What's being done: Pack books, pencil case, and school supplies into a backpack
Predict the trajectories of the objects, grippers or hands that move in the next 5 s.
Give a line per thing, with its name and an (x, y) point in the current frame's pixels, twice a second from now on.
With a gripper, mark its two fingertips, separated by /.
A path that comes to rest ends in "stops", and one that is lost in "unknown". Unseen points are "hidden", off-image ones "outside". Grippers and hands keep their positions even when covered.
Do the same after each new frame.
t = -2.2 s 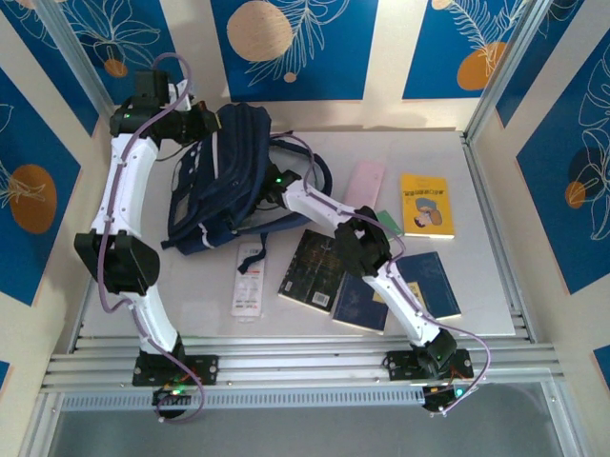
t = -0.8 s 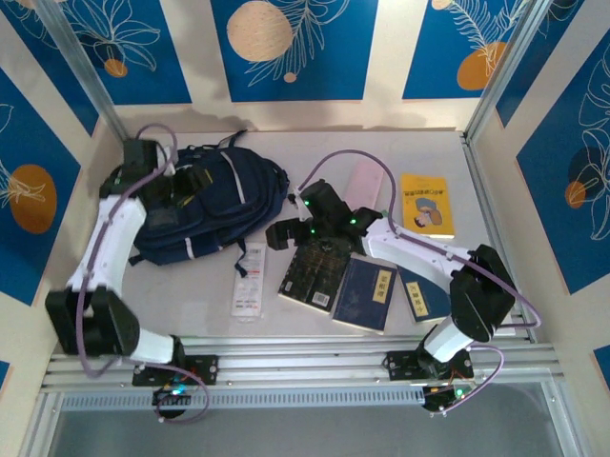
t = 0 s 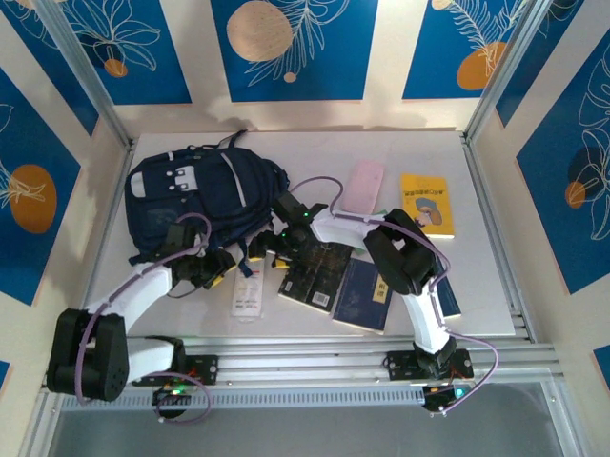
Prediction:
white stationery packet: (249, 280) (248, 280) (250, 276) (262, 264) (274, 242) (265, 235) (266, 232) (264, 224) (249, 199) (247, 198) (272, 199)
robot's left gripper: (224, 274)/(234, 265) (229, 277)/(232, 274) (232, 276)/(233, 275) (231, 275)/(237, 271) (222, 231)/(242, 220) (253, 210)/(263, 202) (263, 202)/(264, 199) (257, 195)/(258, 194) (228, 175)/(229, 174) (226, 179)/(226, 177) (218, 196)/(233, 177)
robot's right gripper: (254, 254)/(275, 260) (250, 259)/(267, 265) (246, 262)/(254, 265) (255, 261)/(256, 261) (281, 227)/(281, 227) (271, 218)/(271, 218) (270, 215)/(270, 215) (268, 209)/(279, 221) (272, 195)/(275, 216) (265, 204)/(265, 210) (292, 205)/(292, 206)

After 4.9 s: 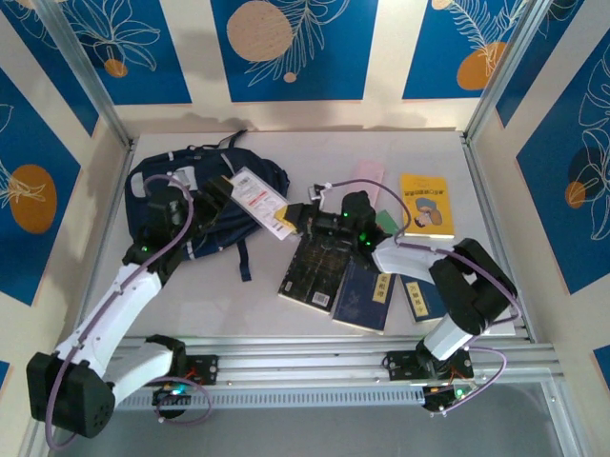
navy blue backpack: (201, 200) (201, 200) (201, 200) (201, 200) (209, 198) (226, 200) (242, 210) (256, 214) (259, 214) (260, 215) (259, 221)
white stationery packet: (259, 201) (322, 193) (345, 199) (339, 207) (340, 208) (335, 201) (295, 205) (264, 208) hidden hidden hidden
robot's left gripper: (220, 201)/(230, 182) (236, 180)/(255, 171) (232, 181)/(248, 173) (239, 181)/(250, 175) (248, 173)/(248, 173) (235, 158)/(235, 158) (233, 172)/(233, 172) (242, 167)/(242, 167) (244, 152)/(246, 152) (235, 181)/(235, 181) (230, 176)/(230, 176)
robot's right gripper: (281, 206)/(281, 207) (338, 197)/(338, 198) (359, 203)/(359, 204) (353, 207)/(354, 208) (355, 212)/(355, 213) (351, 203)/(352, 204) (302, 215)/(303, 215) (264, 219)/(266, 220) (223, 220)/(242, 231) (247, 214)/(274, 229) (253, 213)/(279, 225)

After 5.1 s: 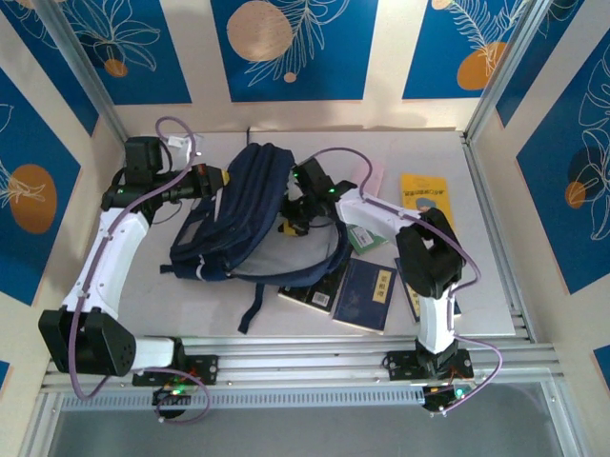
navy blue backpack: (258, 222) (218, 218) (215, 221) (215, 222) (214, 223) (211, 227) stops
pink pencil case: (363, 188) (363, 188) (363, 188) (363, 188) (362, 188) (361, 188) (324, 180) (294, 193) (281, 207) (282, 203) (291, 194)
robot's left gripper: (227, 175)/(227, 175) (213, 177)/(213, 177) (214, 185)/(214, 185) (216, 187)/(216, 187) (217, 186)/(217, 186) (217, 193)/(222, 190) (215, 187)/(231, 178) (255, 183)/(270, 176) (268, 188)/(283, 181) (278, 183)/(283, 179) (281, 174)/(285, 169)
robot's right gripper: (259, 212)/(283, 224) (303, 171)/(333, 185) (360, 177)/(389, 187) (359, 183)/(387, 193) (353, 190)/(381, 198) (353, 190)/(378, 198) (323, 176)/(352, 182) (284, 207)/(313, 202) (272, 215)/(300, 207) (272, 212)/(301, 205) (282, 202)/(315, 200)

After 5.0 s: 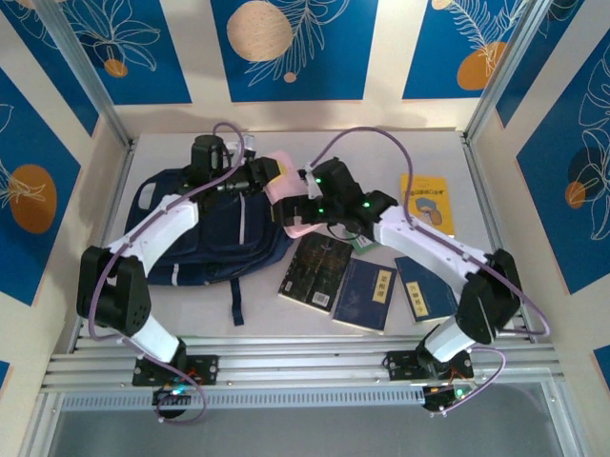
navy blue backpack: (209, 228) (209, 228) (209, 228) (209, 228) (209, 228) (209, 228) (209, 228) (218, 225) (227, 222) (237, 220) (246, 220)
pink pencil case: (291, 194) (280, 178) (278, 170) (280, 171) (282, 173) (323, 180) (346, 196) (344, 200) (342, 203) (326, 214) (295, 231)
robot's left gripper: (281, 174)/(285, 169) (269, 159)/(271, 153) (266, 153)/(267, 146) (269, 154)/(270, 147) (271, 163)/(274, 150) (253, 182)/(268, 172) (240, 207)/(258, 202) (253, 212)/(259, 210) (249, 193)/(249, 193) (244, 180)/(244, 180) (247, 177)/(247, 177)
robot's right gripper: (283, 202)/(315, 200) (323, 182)/(330, 207) (305, 172)/(302, 191) (303, 174)/(301, 185) (304, 175)/(303, 182) (340, 183)/(342, 190) (361, 200)/(364, 206) (364, 203)/(368, 209) (361, 205)/(366, 211) (345, 218)/(351, 223) (301, 225)/(306, 228)

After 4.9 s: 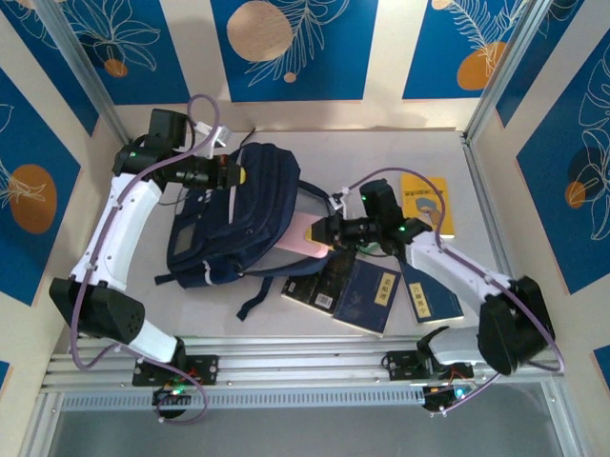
navy blue backpack: (245, 220) (250, 220) (255, 220) (234, 219) (213, 217) (195, 231) stops
robot's left gripper: (245, 177)/(245, 177) (250, 176)/(250, 176) (249, 174)/(249, 174) (232, 172)/(232, 172) (208, 171)/(208, 171) (213, 187)/(228, 181) (250, 192)/(268, 189) (304, 220)/(321, 219) (299, 246)/(316, 245) (308, 246)/(317, 243) (317, 238)/(320, 237)
robot's right gripper: (310, 229)/(315, 233) (259, 208)/(265, 212) (231, 199)/(254, 214) (251, 191)/(277, 201) (318, 178)/(348, 192) (370, 204)/(397, 225) (374, 212)/(402, 229) (371, 243)/(397, 263) (345, 240)/(370, 257) (332, 240)/(355, 256) (335, 237)/(357, 255)

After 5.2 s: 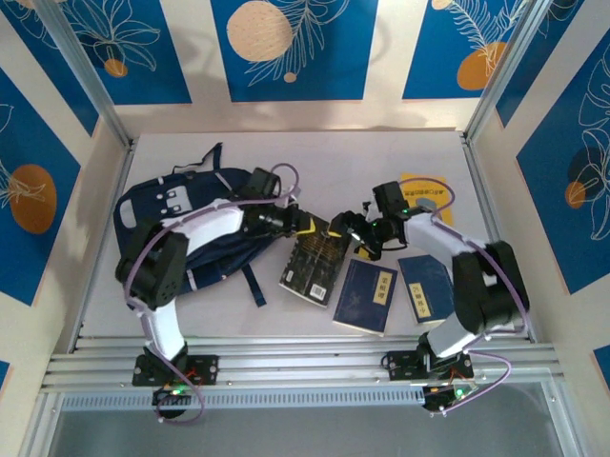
black book: (315, 259) (305, 227) (308, 215) (317, 209) (316, 206) (315, 204) (303, 192) (292, 180) (287, 174) (289, 177) (290, 179)
robot's left gripper: (311, 229)/(314, 228) (291, 193)/(293, 191) (288, 194)/(293, 188) (284, 200)/(293, 187) (292, 208)/(300, 194) (300, 189)/(302, 184) (300, 188)/(301, 185) (276, 163)/(277, 161) (262, 159)/(262, 156) (269, 170)/(269, 167) (267, 181)/(269, 170)
robot's right gripper: (337, 229)/(361, 248) (318, 213)/(331, 227) (314, 212)/(316, 214) (321, 205)/(323, 208) (320, 200)/(321, 202) (320, 199)/(321, 202) (320, 201)/(321, 203) (338, 184)/(349, 201) (329, 188)/(332, 210) (313, 171)/(311, 185) (318, 178)/(318, 182)

